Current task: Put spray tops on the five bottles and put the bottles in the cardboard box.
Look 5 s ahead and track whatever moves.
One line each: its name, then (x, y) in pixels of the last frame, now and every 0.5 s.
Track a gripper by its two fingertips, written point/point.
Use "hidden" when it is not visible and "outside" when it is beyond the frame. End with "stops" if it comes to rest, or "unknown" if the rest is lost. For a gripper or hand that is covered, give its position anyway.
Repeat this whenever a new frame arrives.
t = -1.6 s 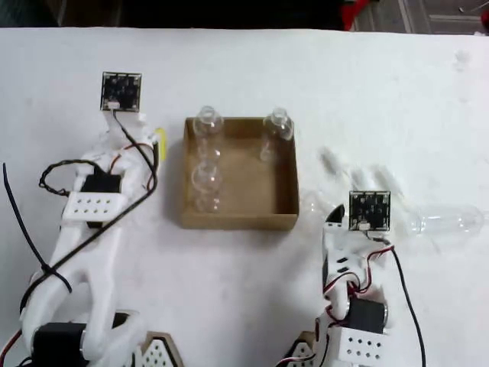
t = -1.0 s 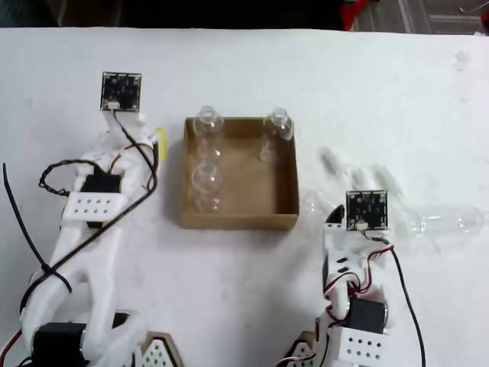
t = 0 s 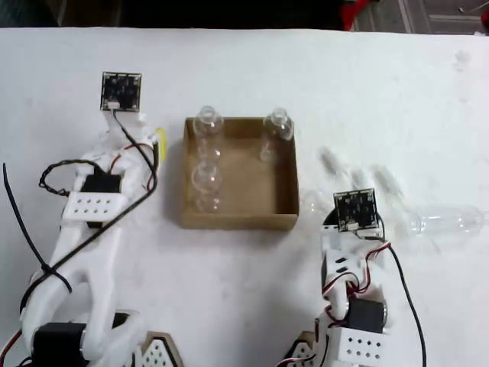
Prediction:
clear plastic bottle: (338, 213) (338, 213) (338, 213) (338, 213) (338, 213) (338, 213) (338, 213) (338, 212) (339, 211) (341, 210) (346, 202)
right gripper: (339, 206)/(347, 204) (334, 204)/(342, 201) (328, 201)/(337, 197) (326, 205)/(336, 197) (325, 213)/(338, 200) (338, 202)/(357, 188) (319, 202)/(340, 184) (314, 201)/(334, 183) (313, 199)/(329, 184) (312, 194)/(323, 184) (316, 183)/(325, 175)

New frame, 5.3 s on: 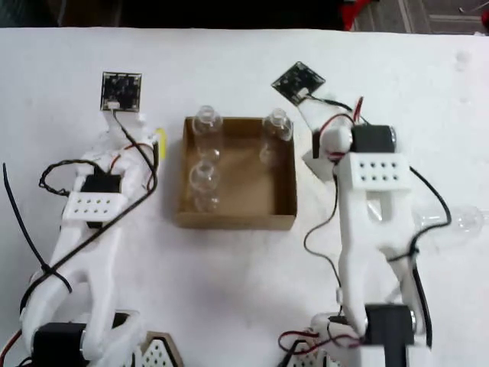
clear plastic bottle: (352, 192) hidden (325, 168) (304, 157) (278, 151) (252, 144) (239, 145) (238, 145) (238, 150) stops
right gripper: (323, 170)/(332, 162) (316, 157)/(327, 150) (309, 147)/(326, 140) (291, 136)/(310, 129) (268, 132)/(287, 125) (245, 128)/(264, 120) (232, 126)/(250, 119) (231, 120)/(248, 115) (231, 122)/(248, 117) (231, 123)/(248, 119) (232, 128)/(249, 123)

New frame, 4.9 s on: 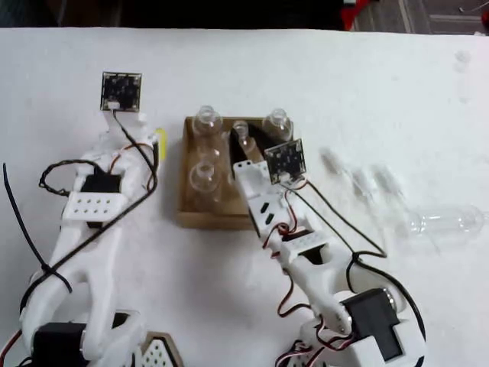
clear plastic bottle: (238, 153) (240, 155) (242, 157) (245, 159) (247, 162) (247, 163) (244, 163) stops
right gripper: (231, 127)/(248, 123) (235, 130)/(252, 125) (237, 133)/(256, 126) (237, 135)/(259, 125) (237, 136)/(262, 126) (239, 141)/(264, 133) (237, 141)/(256, 135) (235, 139)/(251, 134) (237, 134)/(255, 128) (245, 127)/(267, 119) (255, 131)/(281, 121)

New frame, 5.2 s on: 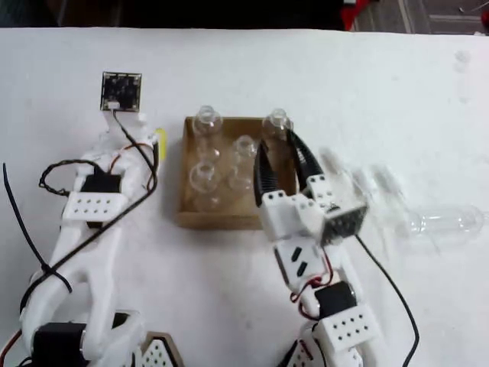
left gripper: (145, 139)/(159, 138) (145, 137)/(159, 134) (145, 136)/(159, 134) (149, 137)/(163, 135) (154, 139)/(168, 138) stops
right gripper: (261, 140)/(288, 128) (357, 130)/(387, 128) (442, 148)/(468, 157) (470, 152)/(485, 165) (483, 150)/(487, 166) (484, 174)/(487, 190) (476, 207)/(487, 224) (469, 210)/(481, 232) (471, 212)/(479, 233) (473, 214)/(478, 230) (474, 213)/(478, 226)

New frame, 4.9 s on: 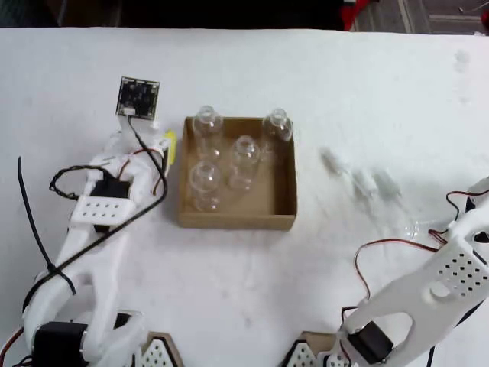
clear plastic bottle: (445, 225) (453, 224) (462, 222) (445, 212) (428, 202) (412, 194) (407, 194) (407, 193) (407, 195) (405, 196) hidden
white spray top: (387, 185) (387, 184) (387, 183) (385, 180) (384, 177) (382, 175) (380, 175) (380, 175) hidden hidden hidden
right gripper: (474, 215)/(478, 228) (474, 206)/(481, 217) (474, 197)/(485, 206) (448, 185)/(461, 191) (422, 173)/(436, 175) (398, 164)/(412, 162) (383, 170)/(395, 163) (378, 175)/(389, 166) (376, 178)/(386, 169) (377, 178)/(387, 170) (383, 161)/(395, 153)

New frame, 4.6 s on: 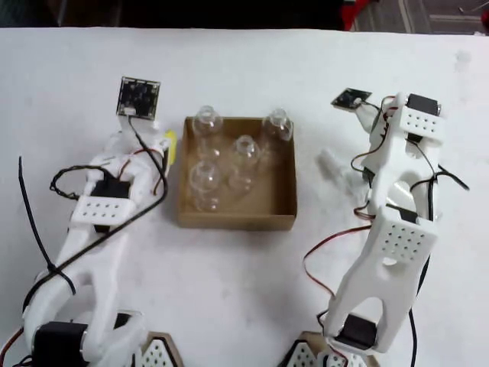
clear plastic bottle: (405, 196) hidden hidden hidden hidden (302, 145) (283, 166) (271, 180) (274, 186) (275, 190) (276, 192)
right gripper: (377, 178)/(387, 170) (385, 156)/(397, 148) (393, 135)/(407, 127) (348, 127)/(363, 120) (303, 119)/(320, 113) (283, 112)/(305, 109) (277, 145)/(296, 141) (266, 165)/(285, 159) (267, 171)/(285, 166) (269, 175)/(287, 171) (270, 179)/(290, 174)

